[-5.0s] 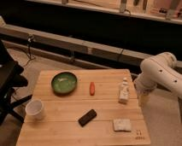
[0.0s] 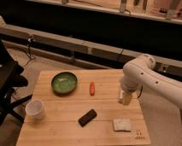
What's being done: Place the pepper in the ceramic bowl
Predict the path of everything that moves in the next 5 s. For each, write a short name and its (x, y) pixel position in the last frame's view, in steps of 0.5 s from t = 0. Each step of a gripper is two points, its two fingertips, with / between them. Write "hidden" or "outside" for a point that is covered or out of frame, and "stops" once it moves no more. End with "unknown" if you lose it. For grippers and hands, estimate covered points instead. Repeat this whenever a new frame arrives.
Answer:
robot's right gripper: (125, 105)/(121, 85) (121, 101)/(110, 83) (111, 96)/(97, 81) (106, 95)/(92, 82) (105, 94)/(90, 82) (104, 95)/(90, 83) (104, 95)/(90, 84) (104, 96)/(91, 85) (104, 97)/(91, 85) stops

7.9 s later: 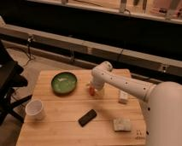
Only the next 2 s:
robot's right gripper: (101, 97)/(88, 87) (97, 96)/(87, 89) (94, 93)/(90, 91) (92, 93)/(90, 91) (91, 92)/(89, 91)

